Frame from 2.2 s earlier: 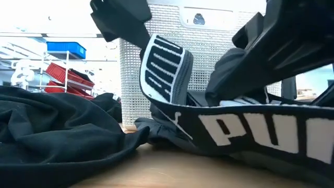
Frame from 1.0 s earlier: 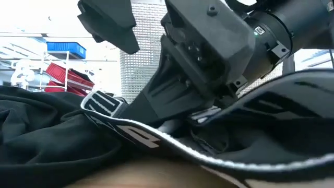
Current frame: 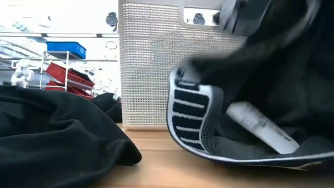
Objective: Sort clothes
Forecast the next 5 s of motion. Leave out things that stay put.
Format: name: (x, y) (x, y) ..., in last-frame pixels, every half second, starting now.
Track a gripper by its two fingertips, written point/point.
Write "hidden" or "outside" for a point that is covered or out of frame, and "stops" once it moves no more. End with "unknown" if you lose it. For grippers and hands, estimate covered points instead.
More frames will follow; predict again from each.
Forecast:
dark boxers with white-lettered waistband: (261, 91) (295, 78) hidden (204, 25) (198, 37) (200, 44) (200, 48) (198, 50) (196, 53) stops
robot's left gripper: outside outside outside outside outside outside outside outside (60, 80)/(56, 80) (88, 88)/(86, 92) (77, 95)/(79, 95)
robot's right gripper: (230, 57)/(230, 57) outside outside outside (158, 36)/(158, 36) (173, 68)/(174, 69) (170, 30)/(173, 40) outside outside outside outside

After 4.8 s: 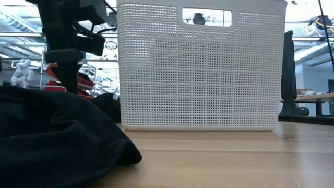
dark boxers with white-lettered waistband: (194, 53) (194, 53) (194, 53) (194, 53) (201, 52) stops
black boxers with paper tag: (102, 108) (102, 108) (102, 108) (102, 70) (58, 3) (123, 5) hidden (237, 10) (234, 13) (229, 18) (252, 25)
white mesh laundry basket: (201, 64) (201, 64) (201, 64) (201, 64) (212, 63) stops
robot's left gripper: (76, 93)/(75, 96) (74, 104)/(77, 103) (75, 106)/(75, 106) (115, 33)/(115, 33) outside outside outside outside outside outside outside

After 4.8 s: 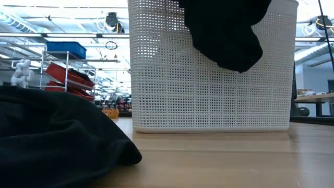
black boxers with paper tag: (225, 22) (282, 28) (311, 41) (320, 60) (292, 91) (284, 109) (282, 114) (279, 112) (294, 79) (310, 42) (321, 18)
robot's right gripper: outside outside outside outside outside outside outside/(330, 73) outside/(309, 97) outside outside outside

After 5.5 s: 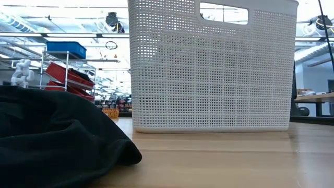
black boxers with paper tag: hidden (188, 28) (193, 36) (206, 39) (217, 39) stops
white mesh laundry basket: (212, 63) (212, 63) (215, 63) (223, 63) (231, 64) stops
robot's left gripper: outside outside outside outside outside outside (35, 1)/outside (70, 33)/(64, 30) outside outside outside
robot's right gripper: outside outside (169, 65)/(169, 65) (179, 84)/(179, 84) (179, 62)/(182, 64) (191, 6)/(191, 23) outside outside outside stops

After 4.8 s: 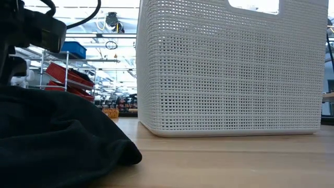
black boxers with gray-lettered waistband: (55, 137) (55, 137) (47, 107) (65, 52) (219, 81) (212, 83) (204, 85) (198, 86) (208, 85) (264, 91) (327, 143)
robot's left gripper: outside outside (20, 31)/(20, 30) outside outside outside outside outside outside outside outside

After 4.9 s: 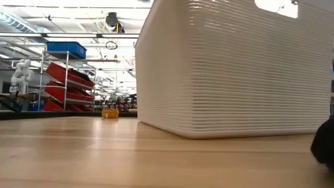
black boxers with gray-lettered waistband: (326, 144) (328, 139) (329, 145) (329, 150) (313, 122) (282, 86) (282, 85) (284, 84) (291, 73) hidden hidden
robot's left gripper: outside (309, 8)/outside outside outside outside outside outside outside outside outside outside

